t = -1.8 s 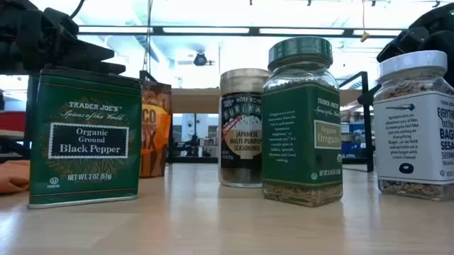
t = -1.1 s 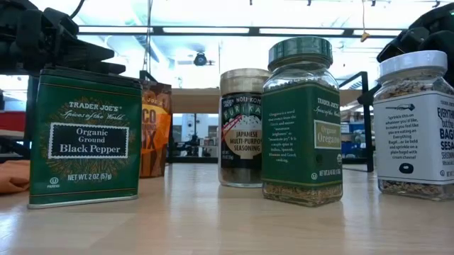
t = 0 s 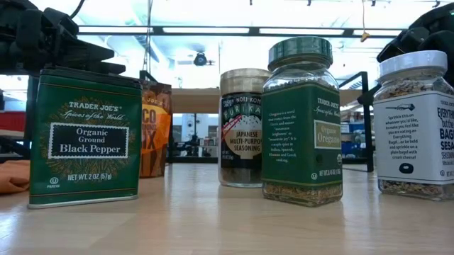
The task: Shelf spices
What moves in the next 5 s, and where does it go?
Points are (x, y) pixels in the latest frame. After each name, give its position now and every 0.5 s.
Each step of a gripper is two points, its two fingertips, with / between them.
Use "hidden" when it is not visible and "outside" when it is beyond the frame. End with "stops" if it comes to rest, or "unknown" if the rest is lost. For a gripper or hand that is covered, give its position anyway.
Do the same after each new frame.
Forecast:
robot's left gripper: (125, 69)/(113, 55) (125, 69)/(113, 55) (125, 69)/(113, 55) (125, 69)/(113, 55) (125, 69)/(113, 55) (125, 69)/(113, 55) (125, 68)/(113, 55) (125, 55)/(117, 37) (121, 38)/(110, 20) (131, 37)/(123, 19) (137, 80)/(137, 69)

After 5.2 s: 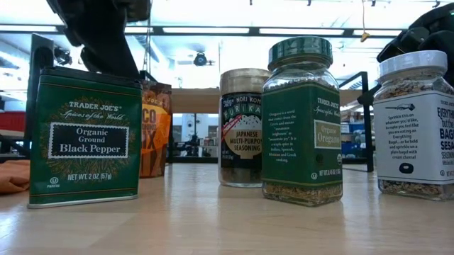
orange taco seasoning packet: (145, 128) (142, 129) (176, 51) (189, 45) (190, 65) (191, 77) (193, 76) (201, 74) stops
robot's left gripper: (141, 94)/(142, 85) (148, 88)/(148, 88) (179, 0)/(179, 0) (190, 29)/(190, 29) (193, 59)/(193, 59) (194, 65)/(194, 65) (195, 64)/(195, 64) (204, 58)/(204, 58) (202, 64)/(202, 64) stops

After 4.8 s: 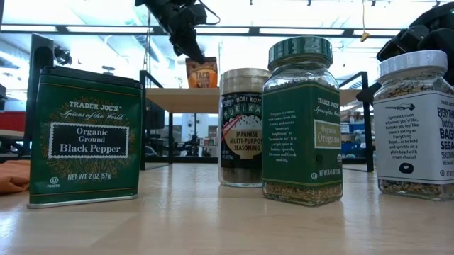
robot's left gripper: (204, 63)/(204, 63) (206, 61)/(206, 61) (205, 62)/(206, 61) (203, 55)/(203, 54) (203, 54)/(203, 54) (203, 62)/(203, 62) (204, 62)/(204, 62) (204, 61)/(204, 60) (192, 40)/(192, 38) (150, 16)/(149, 12) (121, 41)/(119, 37)

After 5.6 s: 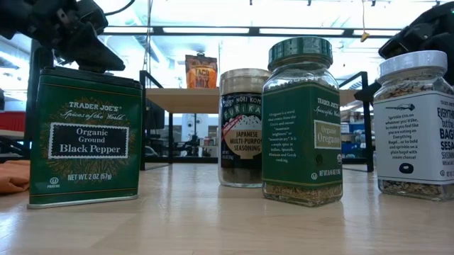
robot's left gripper: (125, 68)/(123, 64) (128, 64)/(126, 60) (130, 63)/(128, 60) (130, 63)/(128, 60) (129, 63)/(128, 59) (129, 62)/(127, 58) (119, 52)/(116, 48) (104, 30)/(102, 28) (110, 39)/(108, 37) stops
robot's right gripper: (354, 97)/(353, 97) (352, 92)/(351, 92) (352, 82)/(352, 83) (359, 71)/(359, 71) (356, 36)/(356, 36) outside outside/(231, 18) (224, 9)/(226, 38) (240, 38)/(241, 62) (241, 68)/(240, 86) (236, 63)/(236, 85)

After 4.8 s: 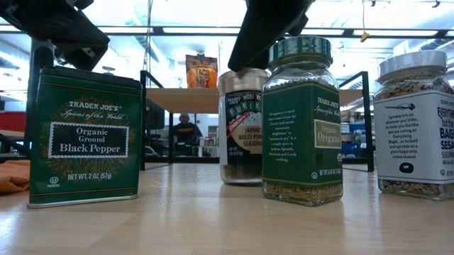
furikake seasoning jar: (245, 126) (248, 128) (248, 129) (248, 129) (248, 130) (248, 130) (248, 123) (248, 113) (255, 89) (268, 48) (274, 26)
robot's right gripper: (234, 70)/(236, 88) (234, 56)/(235, 80) (243, 80)/(244, 99) (245, 95)/(249, 112) (240, 94)/(244, 109) (240, 94)/(244, 109) (241, 93)/(245, 109) (242, 93)/(245, 108) (249, 49)/(251, 73) (265, 15)/(268, 37) (279, 19)/(283, 31)

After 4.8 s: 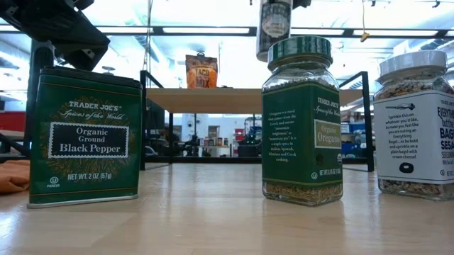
robot's left gripper: (108, 42)/(106, 40) (108, 43)/(106, 41) (112, 44)/(110, 42) (116, 41)/(114, 39) (119, 38)/(118, 36) stops
robot's right gripper: (269, 3)/(272, 21) (281, 35)/(286, 45) (290, 59)/(295, 70) (298, 63)/(302, 73) (298, 62)/(302, 71) (300, 62)/(303, 71) (299, 61)/(303, 71) (298, 62)/(303, 72) (296, 48)/(302, 59) (339, 4)/(344, 24) (336, 13)/(334, 45)

